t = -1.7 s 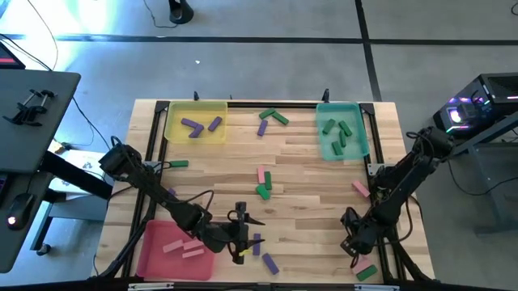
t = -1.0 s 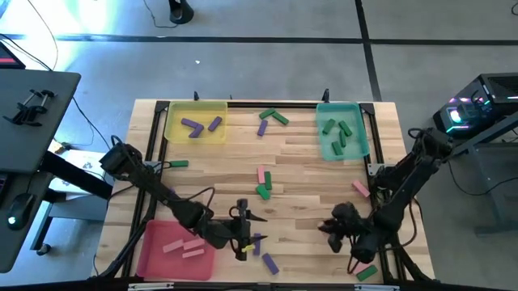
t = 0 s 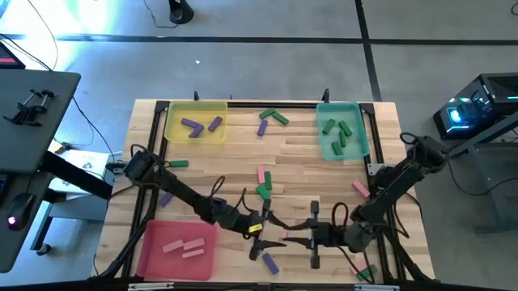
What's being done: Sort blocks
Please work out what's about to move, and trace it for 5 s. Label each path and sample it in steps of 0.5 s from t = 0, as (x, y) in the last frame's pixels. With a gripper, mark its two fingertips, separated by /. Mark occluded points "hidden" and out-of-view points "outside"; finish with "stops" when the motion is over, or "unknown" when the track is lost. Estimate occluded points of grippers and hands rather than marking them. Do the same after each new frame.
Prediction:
pink block: (285, 234) (286, 236) (282, 235) hidden hidden (193, 234) stops
robot's left gripper: (291, 229)/(287, 245) (289, 238)/(287, 243) (272, 221)/(272, 225) (213, 237)/(214, 241) (183, 251)/(185, 255) (182, 241)/(186, 250) (186, 237)/(189, 249) (230, 200)/(234, 212) (260, 200)/(259, 212) (266, 199)/(263, 209) (270, 215)/(265, 225)
robot's right gripper: (284, 235)/(284, 231) (283, 238)/(283, 231) (288, 235)/(289, 222) (284, 224)/(285, 212) (281, 219)/(283, 207) (281, 219)/(283, 208) (282, 219)/(284, 208) (284, 218)/(286, 207) (276, 229)/(278, 219) (284, 247)/(286, 236) (300, 252)/(302, 239)

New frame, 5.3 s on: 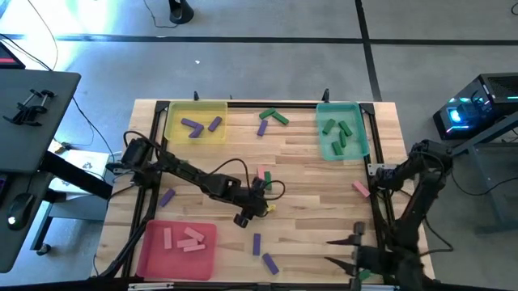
green block: hidden hidden hidden (270, 223) (271, 226) (273, 226) (290, 207) (319, 154) (330, 139) (335, 137) (339, 135)
robot's left gripper: (266, 202)/(261, 212) (263, 193)/(258, 202) (258, 202)/(257, 203) (263, 221)/(262, 222) (273, 226)/(273, 227) (275, 228)/(275, 230) (276, 217)/(274, 228) stops
robot's right gripper: (325, 256)/(326, 243) (330, 247)/(333, 235) (297, 243)/(299, 231) (279, 233)/(281, 223) (274, 227)/(277, 216) (269, 228)/(270, 223) (283, 211)/(284, 208) (316, 144)/(318, 143) (341, 129)/(343, 129) (339, 130)/(341, 129) (337, 134)/(339, 133)

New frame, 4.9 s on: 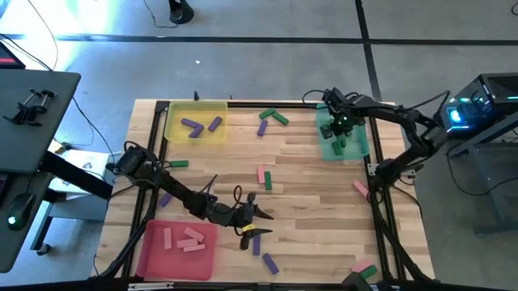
robot's left gripper: (274, 220)/(273, 231) (274, 220)/(273, 231) (270, 198)/(273, 207) (266, 154)/(271, 162) (260, 125)/(266, 132) (256, 124)/(265, 131) (255, 129)/(263, 136) (256, 130)/(259, 133) (263, 136)/(264, 138) (255, 140)/(257, 142) (213, 125)/(215, 126)
robot's right gripper: (336, 133)/(338, 132) (337, 135)/(343, 132) (331, 118)/(338, 114) (308, 146)/(313, 139) (300, 179)/(304, 172) (296, 190)/(301, 184) (295, 192)/(299, 186) (295, 194)/(299, 188) (296, 198)/(300, 191) (297, 199)/(301, 192) (298, 195)/(302, 188)

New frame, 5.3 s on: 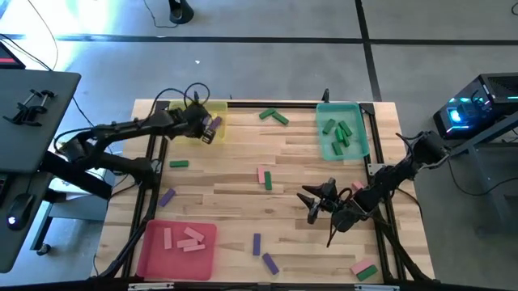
robot's left gripper: (200, 127)/(202, 128) (190, 121)/(192, 122) (199, 127)/(202, 128) (197, 124)/(206, 128) (206, 136)/(213, 144) (224, 173)/(229, 186) (248, 227)/(245, 240) (257, 246)/(250, 257) (273, 232)/(269, 245) (275, 228)/(272, 241) (276, 227)/(273, 241)
robot's right gripper: (297, 194)/(301, 188) (297, 195)/(301, 188) (297, 196)/(301, 190) (297, 196)/(301, 190) (297, 196)/(301, 190) (297, 196)/(301, 189) (296, 196)/(300, 190) (296, 196)/(300, 190) (292, 208)/(295, 200) (308, 227)/(311, 219) (357, 194)/(365, 190)

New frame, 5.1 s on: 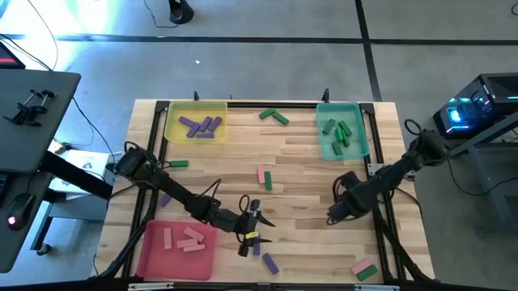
pink block: hidden hidden (362, 189) hidden hidden (319, 200) (313, 205) (299, 217) (278, 237) (271, 240) (270, 239)
robot's left gripper: (275, 227)/(272, 241) (275, 227)/(272, 240) (275, 226)/(273, 239) (276, 225)/(273, 239) (275, 227)/(272, 241) (275, 227)/(272, 240) (275, 227)/(272, 240) (278, 221)/(277, 235) (281, 227)/(277, 242) (283, 234)/(278, 250) (281, 240)/(280, 246)
robot's right gripper: (356, 193)/(364, 189) (357, 186)/(360, 184) (360, 184)/(360, 184) (322, 188)/(322, 188) (314, 193)/(317, 187) (314, 203)/(316, 195) (307, 203)/(308, 199) (290, 212)/(290, 207) (267, 244)/(267, 238) (263, 242)/(263, 236) (263, 246)/(261, 232)

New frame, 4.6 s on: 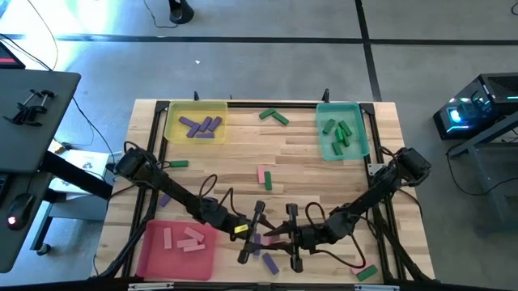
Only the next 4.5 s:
pink block: (270, 240) (267, 235) (261, 224) hidden hidden hidden hidden (185, 259) stops
robot's left gripper: (283, 235)/(278, 249) (281, 237)/(280, 243) (250, 216)/(250, 221) (196, 245)/(196, 250) (179, 262)/(180, 267) (182, 256)/(183, 265) (208, 241)/(207, 252) (242, 226)/(243, 238) (258, 216)/(259, 228) (257, 217)/(259, 228)
robot's right gripper: (263, 242)/(263, 236) (265, 248)/(264, 233) (280, 258)/(279, 243) (279, 257)/(278, 242) (279, 257)/(278, 242) (278, 257)/(277, 242) (284, 255)/(285, 241) (310, 289)/(309, 278) (362, 288)/(365, 284) (365, 276)/(366, 276)

